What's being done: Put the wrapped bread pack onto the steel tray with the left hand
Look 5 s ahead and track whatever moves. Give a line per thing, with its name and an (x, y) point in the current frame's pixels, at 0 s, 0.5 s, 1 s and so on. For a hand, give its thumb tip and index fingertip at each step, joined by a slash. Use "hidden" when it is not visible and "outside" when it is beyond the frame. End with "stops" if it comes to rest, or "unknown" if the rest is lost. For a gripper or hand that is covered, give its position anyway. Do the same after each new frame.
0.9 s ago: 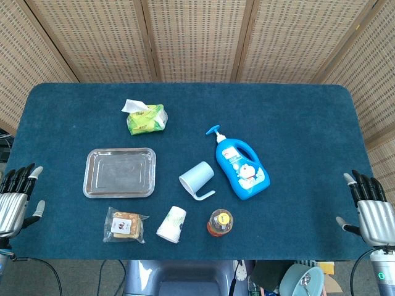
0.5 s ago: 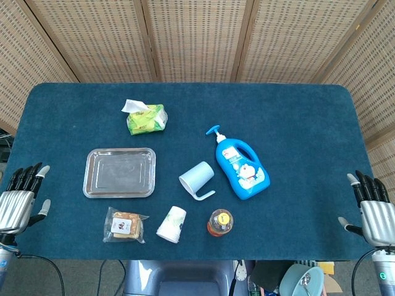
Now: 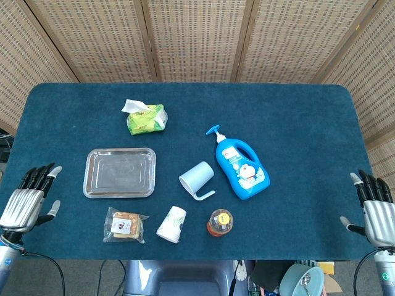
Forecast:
wrapped bread pack: (125, 226) (125, 226) (125, 226) (125, 226) (125, 223) (127, 221) (127, 219) (111, 208) (98, 189) (94, 171) (101, 176)
left hand: (58, 201)/(60, 167) (84, 219)/(90, 185) (102, 234)/(112, 199) (111, 241)/(124, 207) (118, 236)/(130, 208) (119, 222)/(129, 207) (118, 218)/(127, 204) (100, 209)/(108, 193) (88, 190)/(94, 175) (85, 170)/(91, 156) (88, 181)/(96, 136)
right hand: (342, 218)/(352, 174) (346, 211)/(358, 166) (350, 207)/(363, 162) (353, 207)/(367, 162) (352, 209)/(366, 164) (353, 209)/(368, 165) (354, 209)/(369, 165) (355, 211)/(370, 167) (351, 213)/(365, 169) (347, 213)/(359, 170) (347, 211)/(360, 168)

